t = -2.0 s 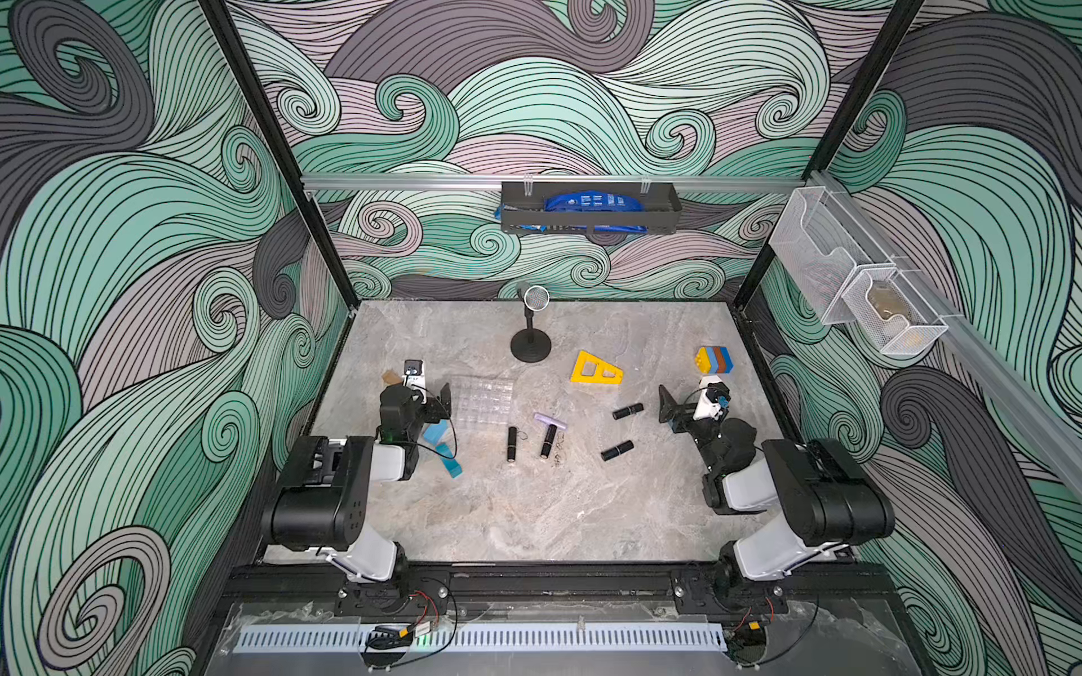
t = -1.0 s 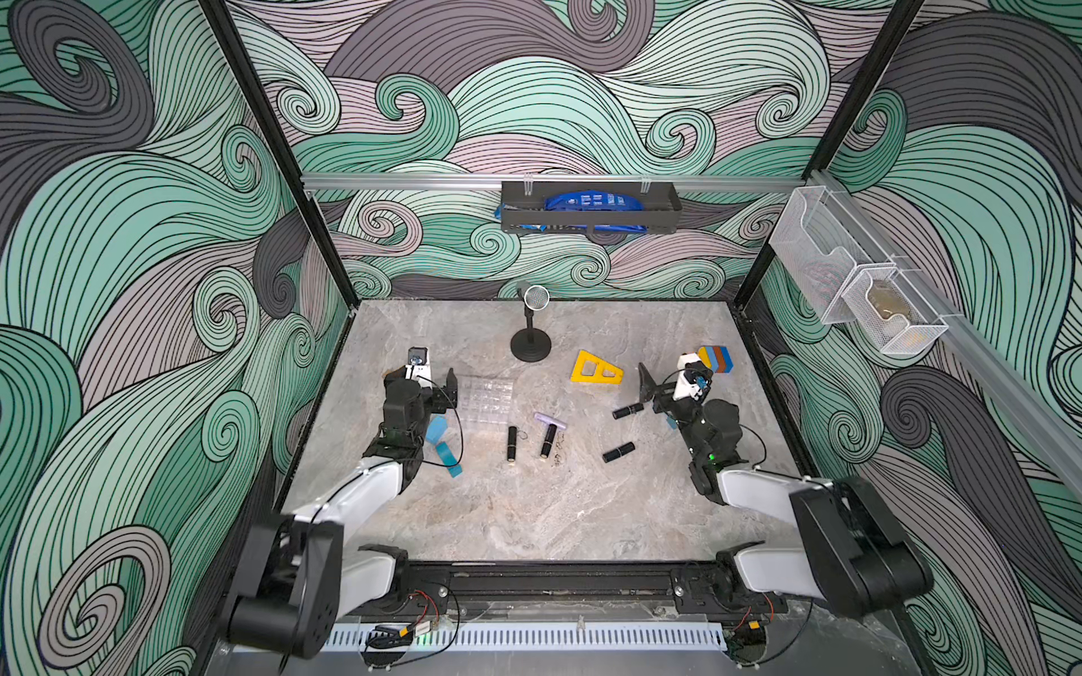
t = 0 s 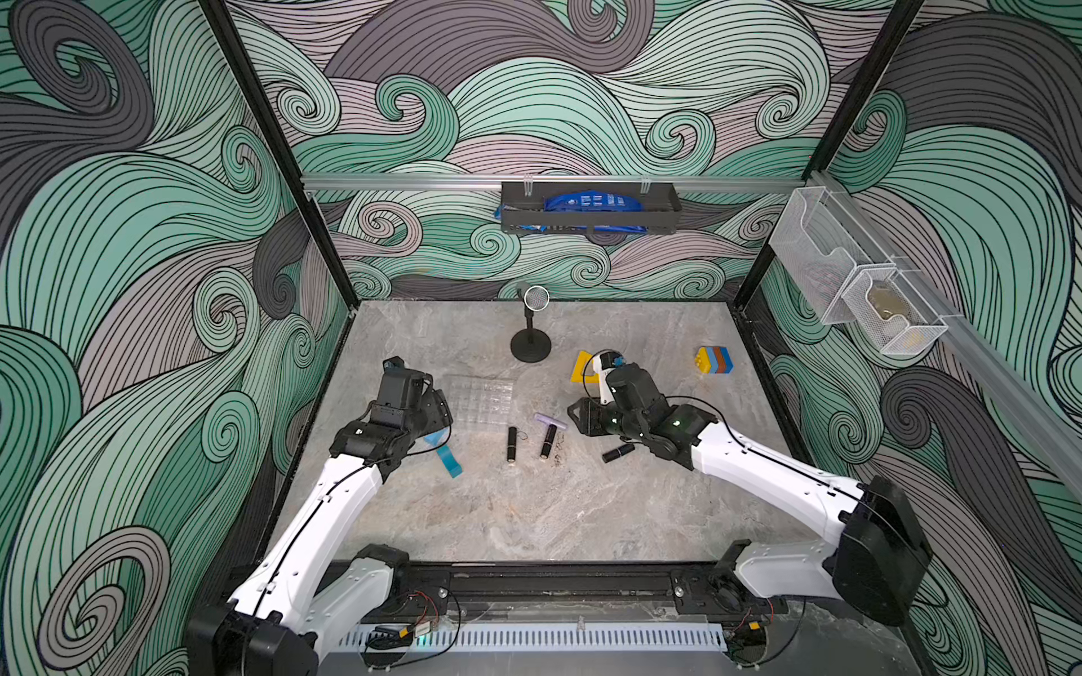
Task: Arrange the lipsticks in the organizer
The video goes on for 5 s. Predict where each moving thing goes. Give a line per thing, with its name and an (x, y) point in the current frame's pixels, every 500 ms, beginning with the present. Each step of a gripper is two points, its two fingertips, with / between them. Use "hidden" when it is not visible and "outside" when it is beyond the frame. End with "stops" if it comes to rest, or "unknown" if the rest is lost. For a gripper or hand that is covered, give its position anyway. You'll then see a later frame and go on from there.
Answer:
lavender lipstick: (549, 419) (549, 419) hidden hidden hidden hidden hidden hidden hidden hidden (514, 434)
robot's left gripper: (409, 416)/(444, 403) (446, 418)/(478, 412) (455, 411)/(486, 405) (456, 415)/(487, 408) (456, 415)/(487, 408) (443, 414)/(473, 402) (493, 433)/(509, 418) (506, 459)/(514, 448) (510, 457)/(514, 452) (511, 457)/(514, 453) (502, 433)/(506, 430)
robot's right gripper: (568, 411)/(585, 410) (549, 429)/(571, 419) (535, 421)/(555, 410) (541, 427)/(556, 417) (545, 421)/(556, 413) (551, 402)/(558, 397) (524, 454)/(529, 445) (513, 462)/(517, 453) (513, 461)/(517, 452) (513, 463)/(518, 452) (523, 441)/(544, 416)

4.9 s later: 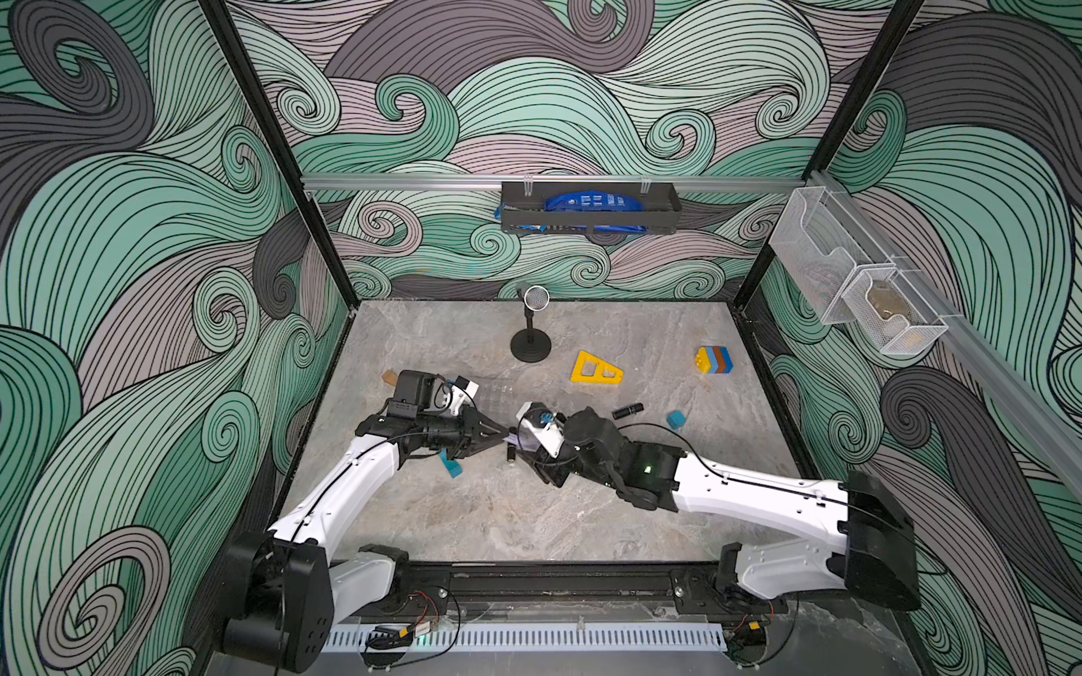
lavender lipstick: (514, 438) (515, 411) (519, 393) (522, 393) (524, 393) (527, 397) (530, 396) (515, 374) hidden hidden hidden
robot's left gripper: (504, 438)/(507, 434) (501, 402)/(503, 399) (504, 397)/(505, 394) (509, 396)/(510, 394) (512, 399)/(513, 397) (513, 401)/(515, 399) (515, 402)/(516, 400) (492, 409)/(500, 395) (400, 381)/(432, 369) (373, 383)/(411, 371) (377, 383)/(415, 371)
robot's right gripper: (517, 452)/(536, 426) (561, 411)/(576, 417) (541, 412)/(549, 426) (532, 396)/(536, 409) (529, 393)/(533, 406) (529, 388)/(531, 400) (530, 387)/(532, 395) (522, 363)/(525, 368) (465, 361)/(473, 359) (445, 369)/(453, 366) (454, 363)/(462, 360)

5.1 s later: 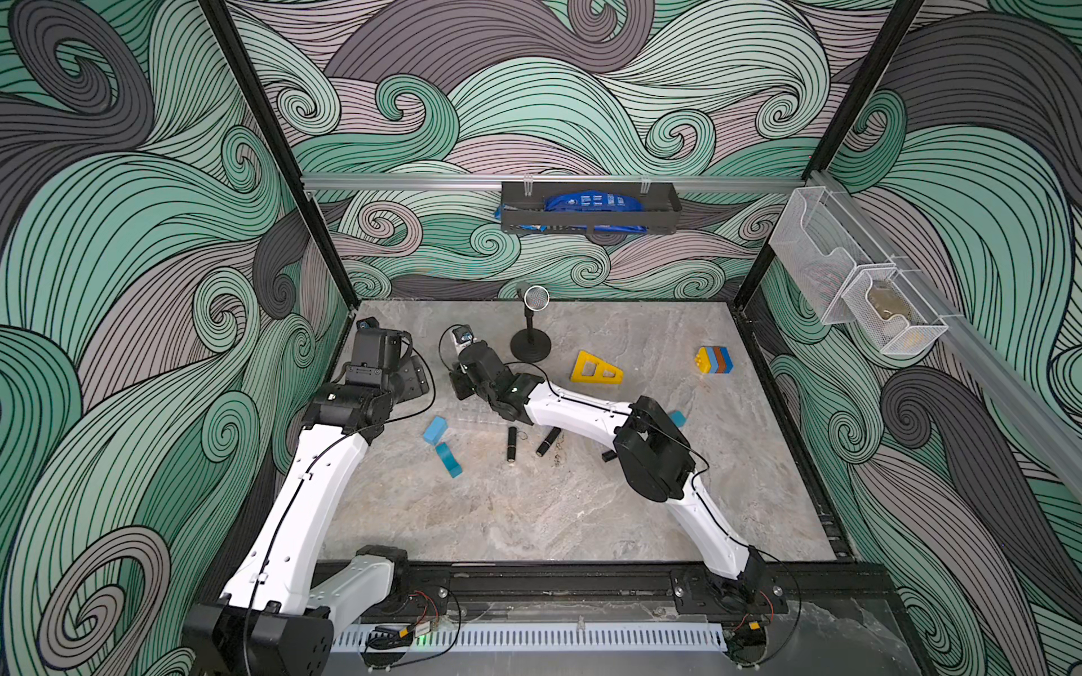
black lipstick: (512, 443) (512, 443) (512, 443) (512, 443) (512, 443) (512, 443) hidden hidden hidden (511, 419) (539, 413)
robot's left gripper: (377, 384)/(415, 372) (380, 383)/(417, 372) (381, 384)/(418, 372) (380, 385)/(417, 373) (446, 452)/(478, 453) (483, 467)/(508, 470) (497, 457)/(518, 461) (499, 453)/(516, 458) (505, 454)/(511, 456) (504, 436)/(511, 438) (539, 427)/(543, 431)
robot's right gripper: (455, 365)/(462, 361) (454, 369)/(461, 366) (446, 378)/(461, 369) (470, 343)/(489, 338) (563, 393)/(581, 394) (566, 407)/(583, 407) (564, 409)/(581, 409) (564, 410)/(580, 411) (564, 414)/(581, 414) (560, 414)/(575, 413) (555, 411)/(562, 408)

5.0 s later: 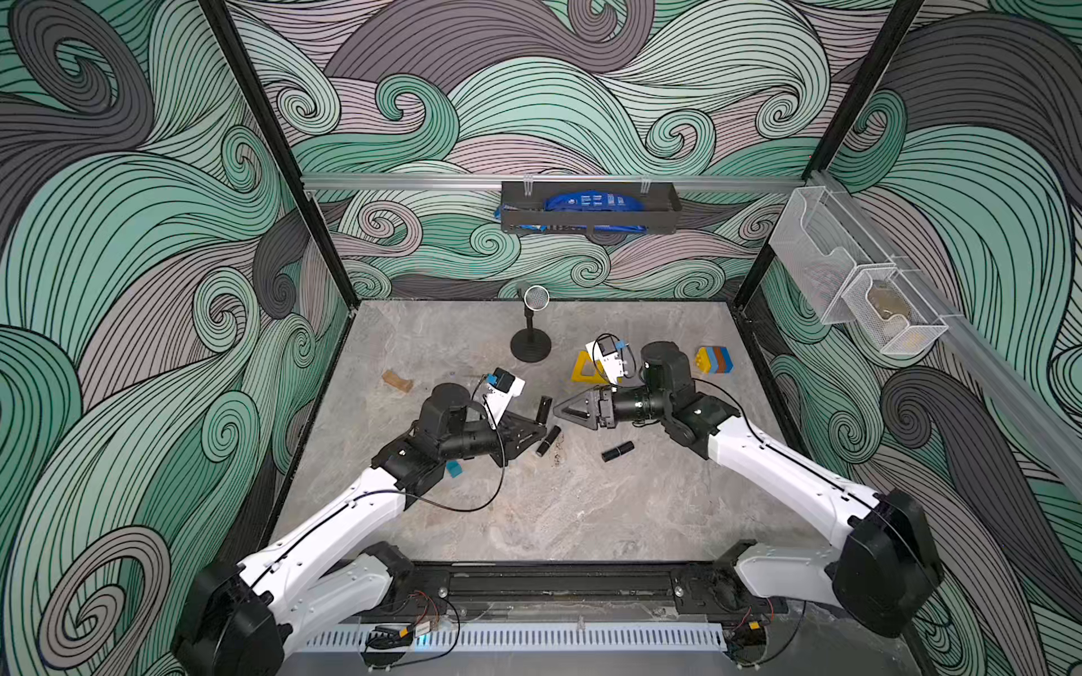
black lipstick: (541, 412) (548, 417) (552, 416) (555, 418) (558, 417) (557, 415) (529, 378) (550, 372) (552, 372) (550, 369) (555, 352)
robot's left gripper: (540, 428)/(544, 431) (546, 434)/(550, 438) (526, 421)/(548, 439) (536, 428)/(552, 445) (542, 419)/(557, 436) (547, 425)/(554, 433) (527, 394)/(534, 397) (555, 397)/(556, 398) (557, 397)/(557, 398) (553, 399)/(554, 400) (465, 379)/(488, 378)
robot's right gripper: (554, 412)/(561, 409) (543, 417)/(546, 416) (553, 401)/(557, 405) (553, 407)/(557, 411) (553, 411)/(557, 416) (552, 410)/(556, 415) (574, 385)/(580, 390) (555, 380)/(557, 377) (554, 373)/(553, 371) (545, 368)/(544, 368) (545, 341)/(549, 346)

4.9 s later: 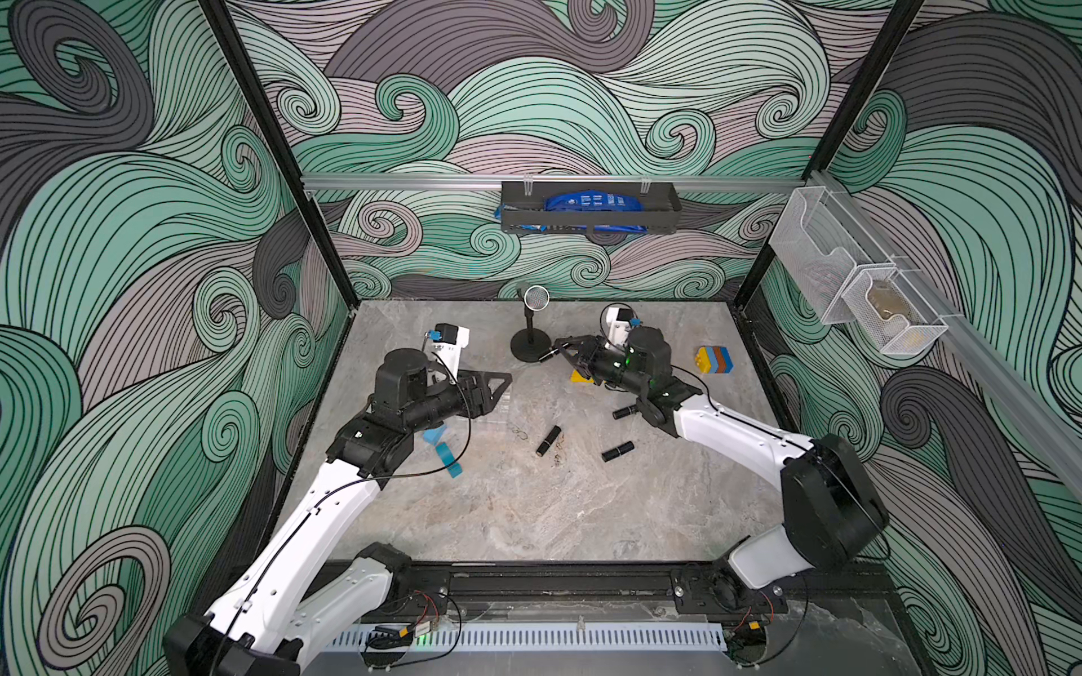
black lipstick: (555, 352) hidden hidden hidden hidden hidden hidden (463, 382) stops
robot's left gripper: (489, 376)/(509, 378) (397, 390)/(426, 384) (389, 394)/(421, 388) (391, 394)/(423, 388) (393, 394)/(424, 389) (392, 397)/(423, 391) (394, 395)/(424, 389) (397, 384)/(429, 381) (490, 432)/(513, 440) (533, 453)/(548, 461) (541, 446)/(553, 453)
robot's right gripper: (555, 343)/(559, 348) (480, 358)/(490, 359) (465, 367)/(475, 366) (466, 369)/(475, 368) (465, 369)/(474, 368) (460, 372)/(470, 371) (458, 376)/(473, 373) (479, 358)/(497, 358) (577, 392)/(593, 397) (595, 396)/(610, 401) (593, 400)/(608, 405)

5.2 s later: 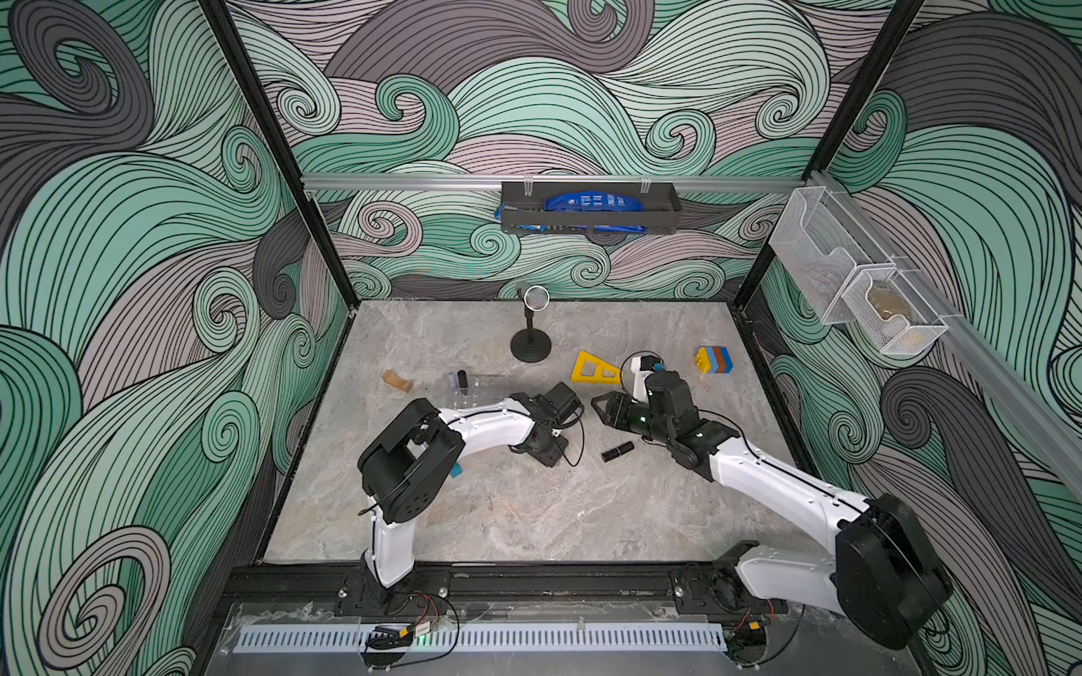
black lipstick: hidden hidden (555, 416) (558, 412) (566, 390) (580, 390) (573, 389) (562, 392) (551, 394) stops
robot's left gripper: (540, 448)/(551, 455) (538, 444)/(544, 448) (548, 427)/(554, 432) (555, 423)/(560, 429) (564, 408)/(566, 411) (577, 411)/(576, 412) (574, 412)/(572, 415) (550, 404)/(560, 417) (538, 408)/(550, 420) stops
robot's right gripper: (592, 401)/(608, 406) (588, 409)/(604, 413) (555, 410)/(571, 411) (549, 409)/(565, 410) (574, 397)/(576, 392) (577, 396)/(574, 392) (566, 394)/(565, 393) (555, 383)/(558, 385) (541, 391)/(547, 393) (537, 396)/(543, 398) (558, 375)/(569, 379)

